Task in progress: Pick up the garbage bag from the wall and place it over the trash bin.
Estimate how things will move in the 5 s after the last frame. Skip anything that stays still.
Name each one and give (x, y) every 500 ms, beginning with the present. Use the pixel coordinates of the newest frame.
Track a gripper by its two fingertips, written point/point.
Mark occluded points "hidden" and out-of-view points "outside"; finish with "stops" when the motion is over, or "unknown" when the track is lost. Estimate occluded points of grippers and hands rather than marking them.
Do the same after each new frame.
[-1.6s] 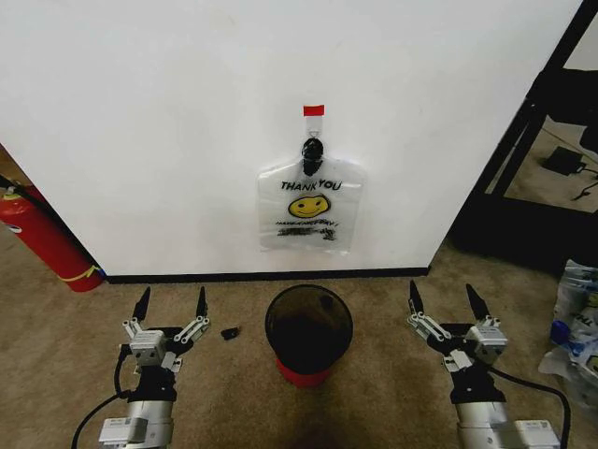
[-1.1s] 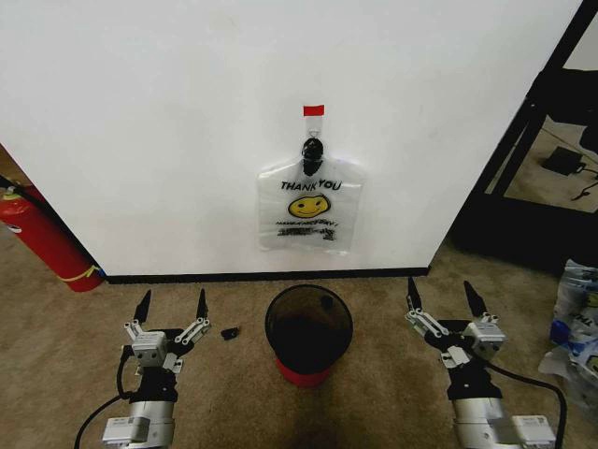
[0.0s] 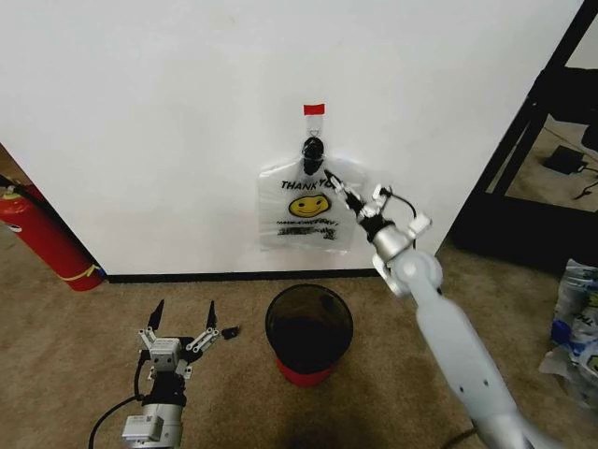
clear smiley plastic bag with blue handles: (309, 204) (309, 204) (309, 204) (309, 204) (309, 204) (310, 204) (311, 204) (315, 206) (319, 211) (320, 217) (320, 226)
robot's left gripper: (164, 302)/(210, 303) (160, 301)/(206, 300) (156, 299)/(203, 297) (158, 299)/(204, 297) (158, 297)/(205, 295) (157, 296)/(203, 294) (162, 297)/(208, 295) (168, 297)/(213, 295) (173, 294)/(218, 294) stops
robot's right gripper: (344, 186)/(330, 175) (328, 170)/(314, 159) (315, 165)/(300, 153) (314, 162)/(305, 155) (312, 167)/(312, 167) (319, 168)/(319, 168) (324, 193)/(324, 193) (324, 229)/(323, 229) (334, 258)/(334, 258) (335, 285)/(334, 285) (337, 307)/(337, 307)

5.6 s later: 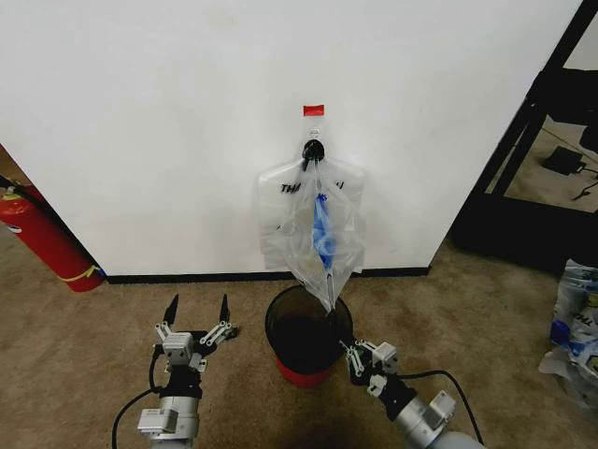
clear smiley plastic bag with blue handles: (322, 233) (321, 232) (320, 231) (320, 230) (322, 232) (323, 232) (321, 234) (321, 230) (314, 234) (309, 239) (309, 239)
robot's left gripper: (178, 297)/(222, 296) (184, 292)/(229, 292) (221, 234)/(264, 246) (301, 217)/(337, 242) (316, 223)/(337, 247) (321, 229)/(338, 252) (320, 244)/(325, 250) (318, 237)/(319, 237) (306, 233)/(306, 233) (309, 243)/(309, 243) (308, 242)/(308, 242)
robot's right gripper: (336, 328)/(336, 328) (342, 304)/(342, 304) (353, 273)/(353, 273) (335, 272)/(335, 272) (346, 269)/(346, 269) (348, 270)/(348, 270) (349, 269)/(349, 269) (356, 266)/(355, 266) (368, 266)/(353, 273) (395, 234)/(362, 252) (356, 237)/(334, 258)

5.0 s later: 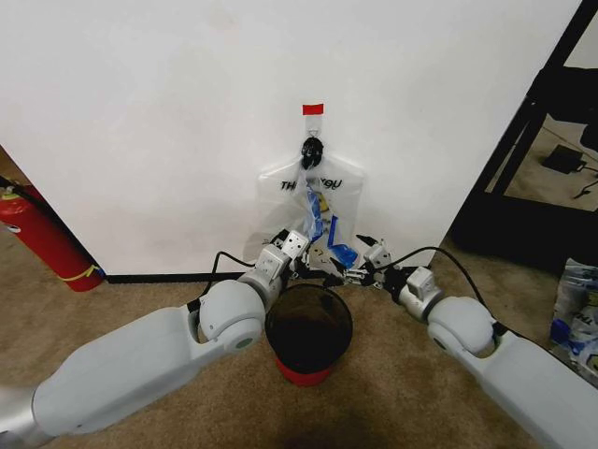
clear smiley plastic bag with blue handles: (309, 239) (309, 239) (313, 234) (318, 230) (323, 230) (329, 230) (331, 229) (328, 228) (325, 227) (318, 234) (317, 251)
robot's left gripper: (308, 242)/(308, 242) (309, 243)/(309, 243) (306, 245)/(307, 245) (288, 241)/(298, 247) (289, 220)/(316, 246) (318, 216)/(341, 248) (319, 230)/(331, 249) (312, 236)/(312, 237) (310, 213)/(310, 214) (273, 239)/(273, 239) (272, 250)/(272, 251)
robot's right gripper: (356, 237)/(334, 258) (347, 246)/(338, 254) (347, 249)/(347, 249) (357, 232)/(357, 232) (363, 231)/(362, 231) (375, 226)/(375, 226) (378, 224)/(378, 224) (378, 224)/(378, 224) (383, 219)/(383, 219) (369, 250)/(369, 250) (373, 253)/(373, 253)

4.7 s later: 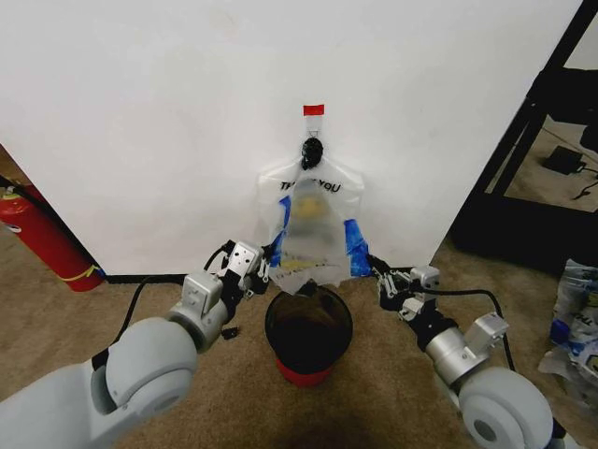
clear smiley plastic bag with blue handles: (315, 239) (318, 259) (329, 256) (330, 282) (323, 287) (312, 298) (312, 300) (312, 303) (312, 310) (316, 334) (317, 338)
robot's left gripper: (272, 245)/(272, 245) (277, 228)/(277, 228) (284, 206)/(284, 206) (279, 213)/(280, 213) (268, 232)/(268, 232) (258, 258)/(258, 258) (257, 284)/(258, 284) (258, 297)/(258, 297) (267, 325)/(267, 325) (264, 349)/(264, 349) (263, 348)/(263, 348)
robot's right gripper: (370, 256)/(370, 256) (381, 230)/(381, 230) (398, 205)/(398, 205) (390, 211)/(390, 211) (374, 232)/(373, 232) (351, 265)/(351, 265) (345, 290)/(345, 290) (353, 306)/(352, 306) (352, 326)/(352, 326) (370, 355)/(370, 355) (377, 351)/(377, 351)

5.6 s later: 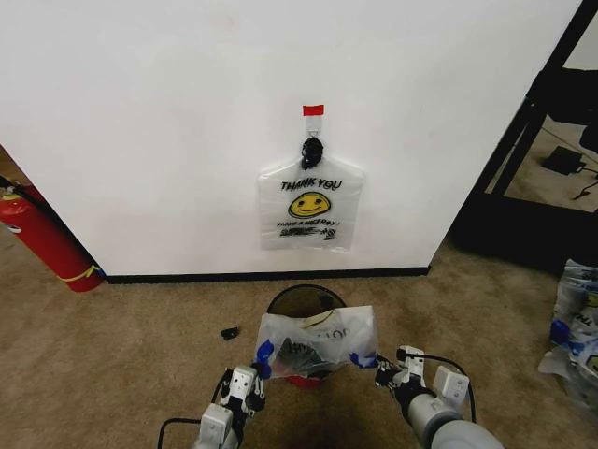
robot's left gripper: (262, 361)/(262, 362) (260, 361)/(260, 361) (262, 358)/(262, 358) (260, 356)/(260, 356) (262, 367)/(262, 367) (259, 365)/(259, 365) (256, 375)/(269, 381) (241, 367)/(275, 384) (231, 349)/(271, 365) (240, 278)/(276, 292) (290, 268)/(313, 291)
robot's right gripper: (376, 355)/(376, 355) (378, 355)/(378, 355) (377, 351)/(377, 351) (376, 346)/(375, 346) (374, 354)/(374, 354) (377, 354)/(377, 354) (380, 357)/(375, 355) (398, 357)/(371, 353) (406, 335)/(368, 333) (410, 295)/(373, 297) (436, 284)/(400, 282)

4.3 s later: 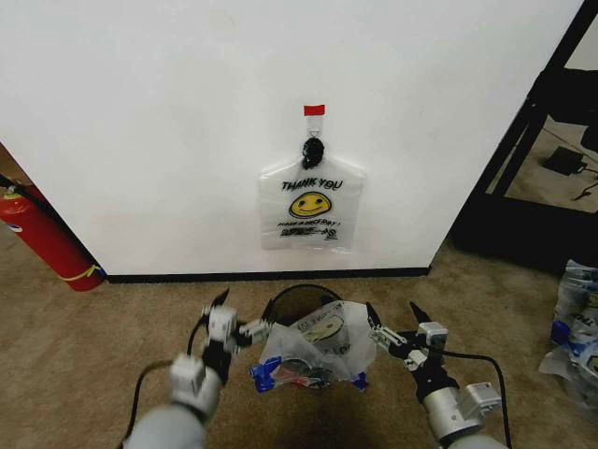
clear smiley plastic bag with blue handles: (320, 345) (320, 345) (320, 346) (321, 347) (321, 348) (335, 340) (324, 325) (308, 311) (301, 313) (305, 311) (308, 309)
black and red trash bin: (308, 334) (308, 334) (309, 335) (309, 335) (309, 336) (315, 332) (301, 325) (286, 320) (285, 327) (289, 324) (293, 321)
robot's left gripper: (229, 297)/(268, 306) (271, 274)/(297, 297) (284, 268)/(304, 290) (298, 276)/(314, 298) (303, 289)/(309, 299) (299, 295)/(299, 295) (286, 287)/(286, 287) (253, 291)/(253, 291) (251, 308)/(251, 308) (262, 309)/(262, 309) (257, 306)/(257, 306)
robot's right gripper: (409, 304)/(372, 305) (418, 291)/(382, 292) (472, 274)/(436, 267) (500, 274)/(463, 264) (505, 276)/(466, 265) (503, 278)/(464, 265) (492, 277)/(454, 265) (469, 281)/(431, 271) (467, 292)/(426, 281) (467, 298)/(426, 288) (468, 301)/(427, 290)

